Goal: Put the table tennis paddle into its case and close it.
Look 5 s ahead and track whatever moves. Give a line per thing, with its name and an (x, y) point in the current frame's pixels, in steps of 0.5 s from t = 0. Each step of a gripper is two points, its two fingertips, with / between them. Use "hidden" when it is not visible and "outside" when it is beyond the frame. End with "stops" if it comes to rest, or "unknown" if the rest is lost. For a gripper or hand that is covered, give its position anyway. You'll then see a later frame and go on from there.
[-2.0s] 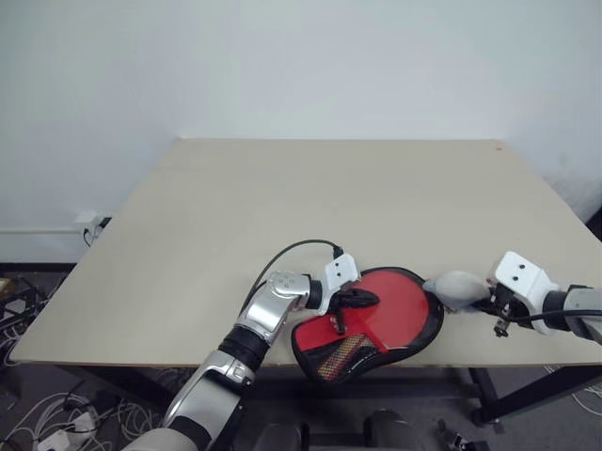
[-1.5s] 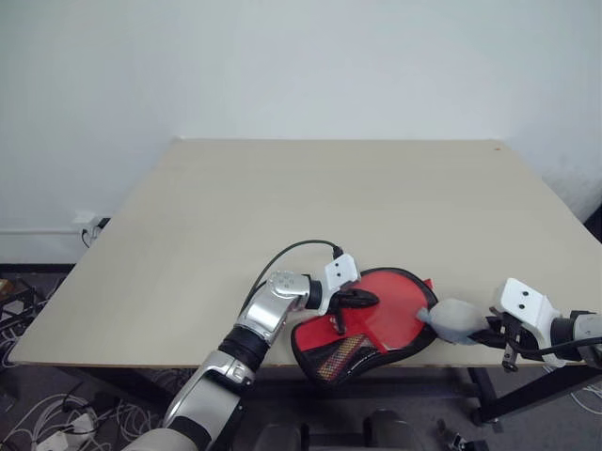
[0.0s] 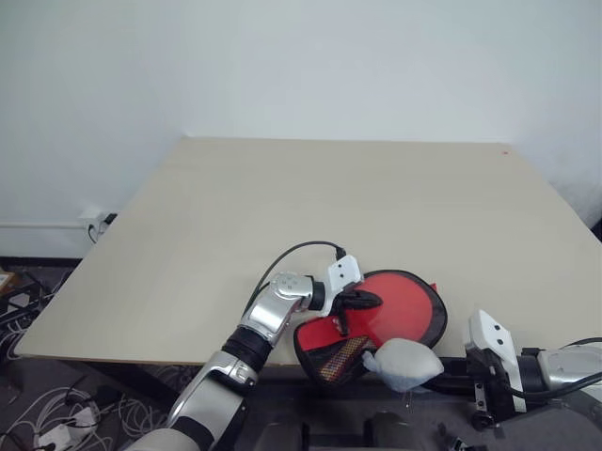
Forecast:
red and black paddle case with paddle: (373, 324) (371, 325) (367, 326) (364, 327) (367, 327) (370, 328) (369, 327) (368, 329) (366, 329) (369, 316) (388, 268)
white plush zipper charm: (404, 365) (396, 365) (382, 370) (376, 379) (392, 410) (394, 404) (390, 397) (383, 397) (380, 397) (391, 388) (412, 336)
left gripper: (383, 303)/(381, 299) (381, 303)/(379, 299) (377, 303)/(376, 299) (373, 303)/(371, 300) (375, 302)/(373, 299) (379, 300)/(377, 297) (379, 295)/(376, 291) (382, 266)/(378, 262) stops
right gripper: (408, 381)/(412, 365) (400, 383)/(404, 366) (388, 387)/(391, 370) (380, 391)/(387, 360) (396, 365)/(407, 326) (427, 311)/(449, 301) (420, 318)/(433, 315) (420, 315)/(430, 314) (424, 314)/(431, 313) (428, 293)/(434, 292) (440, 242)/(445, 241)

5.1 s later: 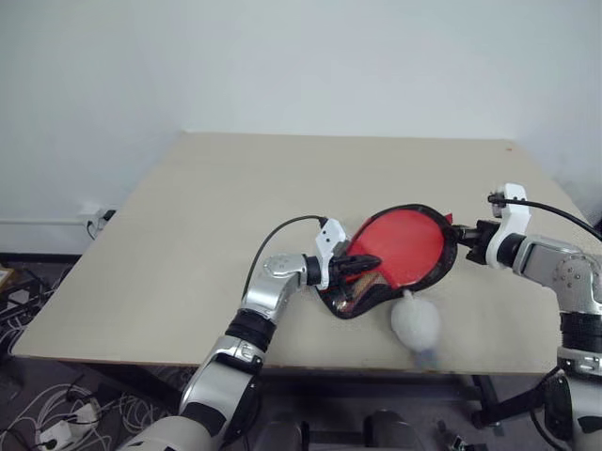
red and black paddle case with paddle: (392, 258) (390, 268) (392, 270) (392, 270) (391, 270) (388, 269) (386, 269) stops
white plush zipper charm: (416, 325) (420, 320) (420, 320) (420, 320) (418, 320) (416, 318) (414, 318) (414, 317) (414, 315) (409, 317) (394, 323)
left gripper: (382, 261)/(378, 258) (383, 261)/(379, 257) (382, 260)/(378, 257) (384, 261)/(380, 257) (388, 264)/(384, 260) (397, 279)/(393, 273) (405, 299)/(403, 290) (408, 312)/(409, 290) (404, 325)/(413, 297) (398, 330)/(408, 303) (383, 330)/(391, 310)
right gripper: (443, 232)/(448, 231) (439, 250)/(444, 247) (439, 256)/(445, 254) (431, 252)/(441, 247) (419, 251)/(430, 247) (412, 258)/(422, 255) (409, 256)/(420, 254) (408, 256)/(418, 254) stops

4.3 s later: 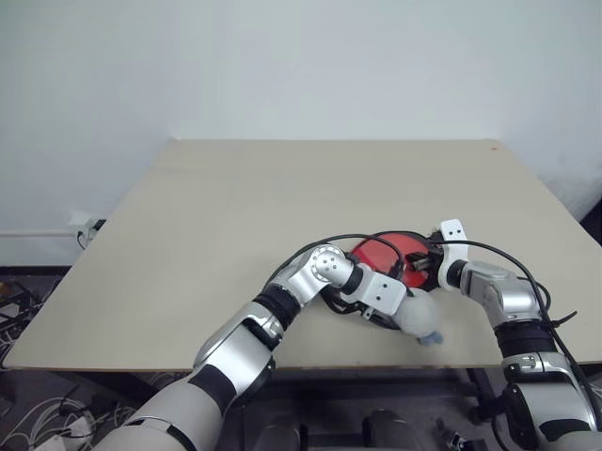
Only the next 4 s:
red and black paddle case with paddle: (385, 269) (384, 269) (383, 269) (380, 269) (377, 269) stops
white plush zipper charm: (415, 315) (400, 321) (385, 327) (360, 335) (327, 340) (312, 330) stops
left gripper: (404, 330)/(415, 301) (389, 330)/(398, 307) (373, 330)/(381, 314) (347, 334)/(354, 322) (313, 339)/(320, 326) (296, 332)/(305, 318) (306, 302)/(308, 285) (324, 265)/(316, 246) (341, 229)/(324, 207)
right gripper: (405, 256)/(416, 254) (404, 256)/(414, 254) (403, 256)/(413, 254) (401, 256)/(411, 253) (398, 256)/(409, 253) (396, 258)/(406, 255) (405, 252)/(415, 250) (417, 244)/(427, 242) (429, 237)/(438, 235)

